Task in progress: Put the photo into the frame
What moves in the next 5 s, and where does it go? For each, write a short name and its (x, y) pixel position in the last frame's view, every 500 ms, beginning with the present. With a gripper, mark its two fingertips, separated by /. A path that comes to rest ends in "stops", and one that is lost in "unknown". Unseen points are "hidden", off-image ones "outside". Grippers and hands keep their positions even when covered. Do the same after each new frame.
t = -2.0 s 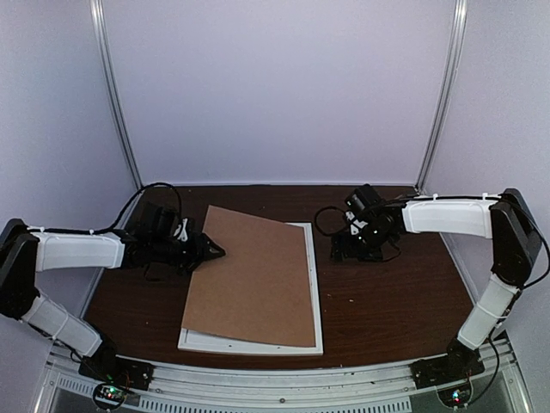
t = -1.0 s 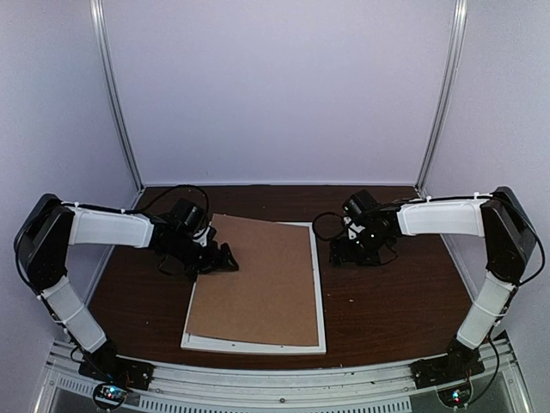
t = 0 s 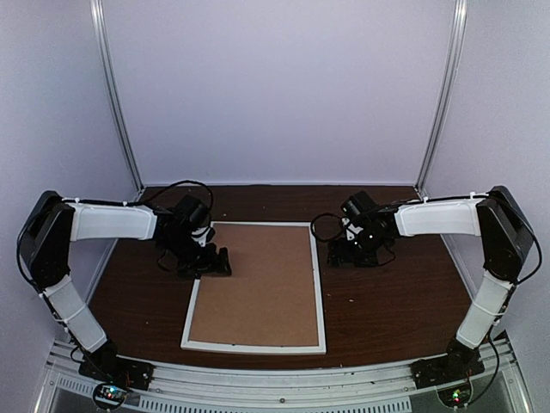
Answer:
brown backing board: (257, 286) (257, 286) (262, 286) (270, 288) (278, 289) (280, 289) (280, 289) (281, 291) stops
white picture frame: (257, 287) (257, 287) (262, 288) (270, 289) (278, 290) (280, 290) (280, 290) (281, 292) stops
robot's left gripper: (200, 276)/(230, 273) (194, 269)/(223, 269) (194, 274)/(219, 266) (207, 277)/(226, 269) (216, 279)/(238, 274) (222, 227)/(246, 231) (236, 223)/(256, 228) (239, 225)/(257, 230) (236, 228)/(254, 233) stops
robot's right gripper: (328, 264)/(355, 265) (327, 265)/(354, 265) (315, 275)/(341, 275) (310, 273)/(335, 273) (321, 257)/(345, 258) (323, 247)/(347, 248) (320, 251)/(343, 252) stops

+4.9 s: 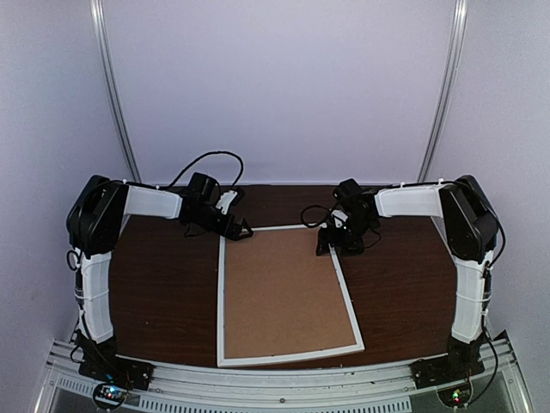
robot's left gripper: (235, 228)/(252, 235) (235, 229)/(251, 235) (235, 231)/(250, 237) (235, 233)/(251, 239) (217, 213)/(239, 217) (204, 249)/(227, 251) (203, 249)/(226, 250) (196, 253)/(220, 256) (198, 259)/(222, 263) stops
robot's right gripper: (318, 253)/(342, 255) (318, 253)/(342, 255) (318, 253)/(342, 255) (318, 253)/(342, 254) (326, 257)/(350, 257) (340, 270)/(356, 269) (337, 274)/(349, 274) (338, 274)/(342, 274) stops

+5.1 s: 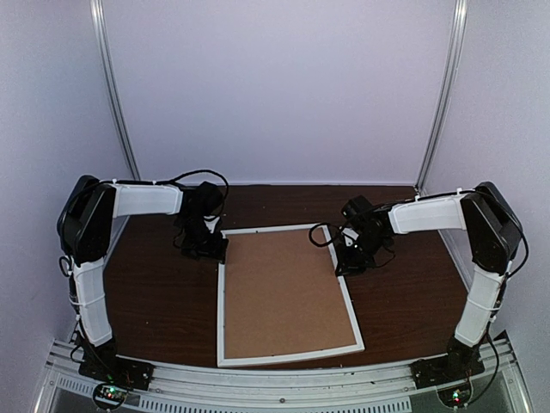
robot's left gripper: (201, 260)/(225, 264) (205, 262)/(229, 265) (210, 262)/(236, 266) (196, 263)/(225, 268) (193, 283)/(222, 288) (191, 285)/(220, 291) (197, 286)/(226, 293) (202, 287)/(232, 294) (189, 292)/(219, 300) (188, 314)/(218, 324) (192, 314)/(222, 325)

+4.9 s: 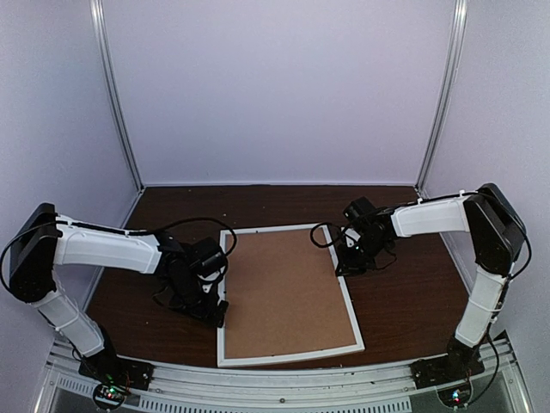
robot's left gripper: (191, 314)/(222, 325) (201, 316)/(231, 328) (213, 289)/(244, 301) (204, 259)/(231, 263) (213, 274)/(227, 277) (219, 275)/(226, 276) (222, 274)/(227, 274) stops
robot's right gripper: (338, 274)/(341, 275) (338, 274)/(341, 274) (337, 273)/(346, 273) (341, 268)/(352, 268) (341, 273)/(352, 273) (342, 273)/(353, 272) (339, 255)/(351, 254) (341, 257)/(353, 256) (343, 261)/(355, 259) (343, 263)/(354, 261) (339, 264)/(350, 263)

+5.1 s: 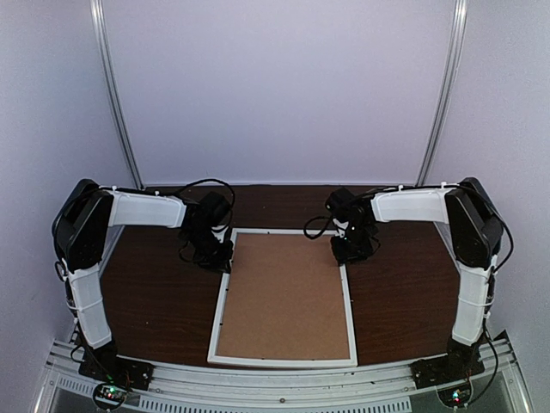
robot's left gripper: (225, 272)/(229, 272) (225, 272)/(229, 272) (224, 272)/(229, 272) (224, 272)/(229, 272) (224, 272)/(229, 272) (224, 272)/(229, 272) (224, 272)/(229, 272) (224, 272)/(229, 272) (224, 272)/(229, 272) (223, 272)/(229, 272) (209, 261)/(237, 262)
robot's right gripper: (339, 265)/(350, 263) (333, 266)/(344, 264) (330, 261)/(343, 260) (347, 280)/(359, 278) (349, 289)/(360, 287) (345, 293)/(356, 291) (343, 294)/(354, 291) (336, 296)/(348, 293) (336, 296)/(351, 293) (344, 305)/(354, 304) (348, 289)/(353, 288)

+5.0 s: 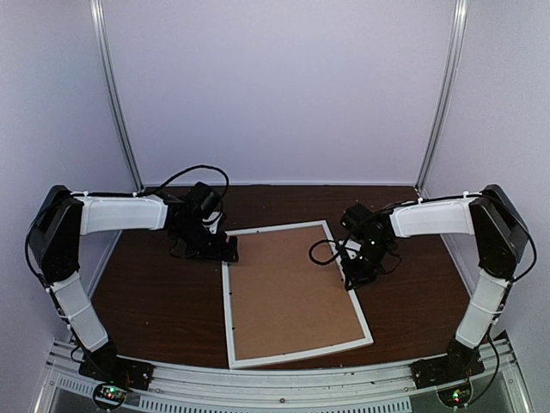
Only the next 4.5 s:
brown backing board: (287, 292) (292, 295) (291, 297) (293, 292) (295, 282) (287, 279) stops
white picture frame: (287, 293) (292, 296) (291, 298) (293, 293) (295, 282) (287, 279) stops
robot's left gripper: (208, 258)/(237, 260) (223, 232)/(248, 243) (232, 239)/(249, 248) (243, 242)/(246, 243) (220, 249)/(223, 248) (206, 268)/(210, 267) (198, 279)/(215, 277) (185, 283)/(207, 284) stops
robot's right gripper: (349, 288)/(353, 287) (346, 275)/(349, 273) (339, 267)/(350, 259) (353, 262)/(369, 257) (358, 263)/(379, 260) (360, 274)/(379, 272) (359, 270)/(367, 269) stops

